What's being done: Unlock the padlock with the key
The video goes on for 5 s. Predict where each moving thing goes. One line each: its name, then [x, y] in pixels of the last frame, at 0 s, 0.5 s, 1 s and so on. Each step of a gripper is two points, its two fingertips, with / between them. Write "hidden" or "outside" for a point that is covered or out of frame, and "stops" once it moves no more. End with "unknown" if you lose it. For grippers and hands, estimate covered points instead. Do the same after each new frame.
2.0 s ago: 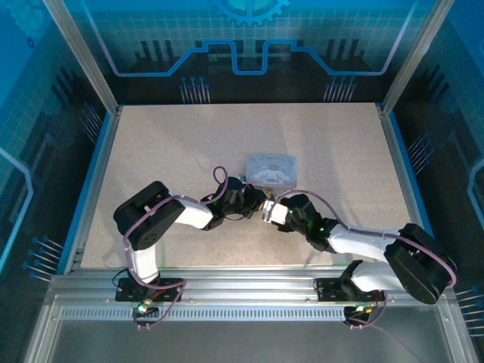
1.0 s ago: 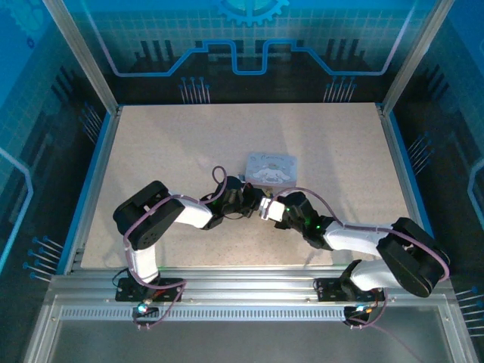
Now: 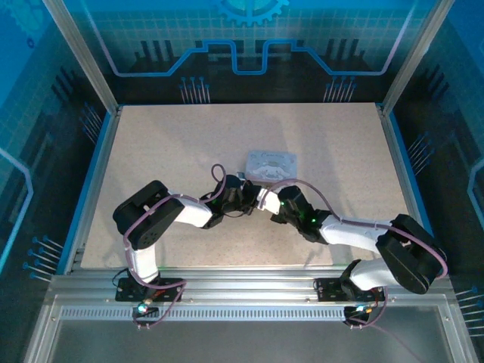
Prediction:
light blue and pink tin box: [271, 170] [269, 168] [268, 169] [268, 170] [270, 170] [273, 172] [269, 175] [260, 180] stops
small teal padlock: hidden hidden [267, 193] [269, 193] [273, 194] [276, 196] [275, 200] [270, 203] stops
small metal key: hidden hidden hidden [272, 201] [275, 202] [276, 204] [274, 208] [269, 212] stops
robot's left gripper: [267, 194]/[267, 194] [268, 190]/[268, 190] [264, 197]/[266, 193] [241, 194]/[248, 183] [234, 170]/[248, 160] [245, 177]/[259, 171] [242, 182]/[255, 177] [234, 192]/[248, 186] [231, 195]/[245, 188] stops
robot's right gripper: [273, 198]/[273, 198] [273, 194]/[273, 194] [271, 200]/[271, 200] [274, 202]/[274, 202] [277, 203]/[277, 203] [281, 207]/[287, 207] [287, 197]/[300, 197] [277, 189]/[289, 189] [276, 189]/[286, 189] [271, 196]/[278, 196] [266, 198]/[271, 199]

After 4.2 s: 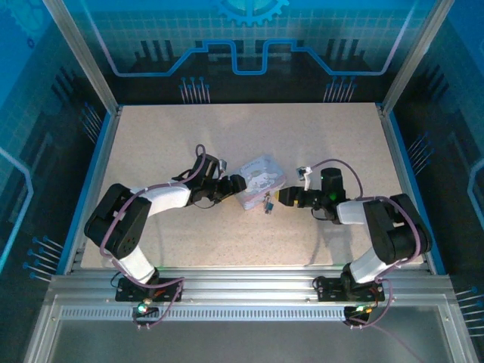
small teal padlock: [269, 204] [269, 204] [268, 204] [268, 204] [268, 204] [268, 204] [270, 202] [269, 201] [270, 196] [274, 193] [282, 202]
small metal key: [268, 213] [268, 213] [268, 213] [267, 213] [267, 213] [267, 213] [269, 211] [266, 209] [267, 204] [270, 200] [280, 210]
robot's right gripper: [275, 194]/[283, 194] [268, 198]/[274, 199] [266, 198]/[270, 199] [267, 200]/[269, 200] [268, 200]/[269, 200] [270, 200]/[270, 200] [274, 197]/[274, 197] [272, 197]/[272, 197] [274, 191]/[274, 191] [276, 189]/[276, 189] [285, 192]/[285, 192]

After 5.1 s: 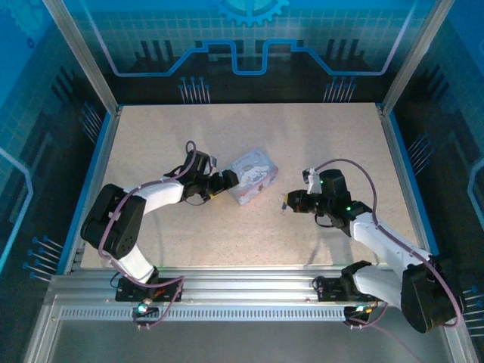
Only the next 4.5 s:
small teal padlock: [284, 204] [277, 227] [271, 229] stops
small metal key: [282, 213] [278, 236] [273, 237] stops
robot's left gripper: [219, 192]/[236, 183] [205, 181]/[225, 172] [195, 181]/[215, 172] [187, 180]/[208, 171] [154, 178]/[180, 169] [140, 183]/[168, 177] [144, 183]/[171, 179] [153, 176]/[178, 174] [159, 167]/[183, 167] [158, 167]/[183, 167]
robot's right gripper: [286, 198]/[286, 198] [279, 225]/[279, 225] [268, 223]/[271, 223] [273, 203]/[282, 202] [311, 181]/[325, 182] [331, 183]/[357, 187] [323, 170]/[348, 170] [311, 173]/[335, 168] stops

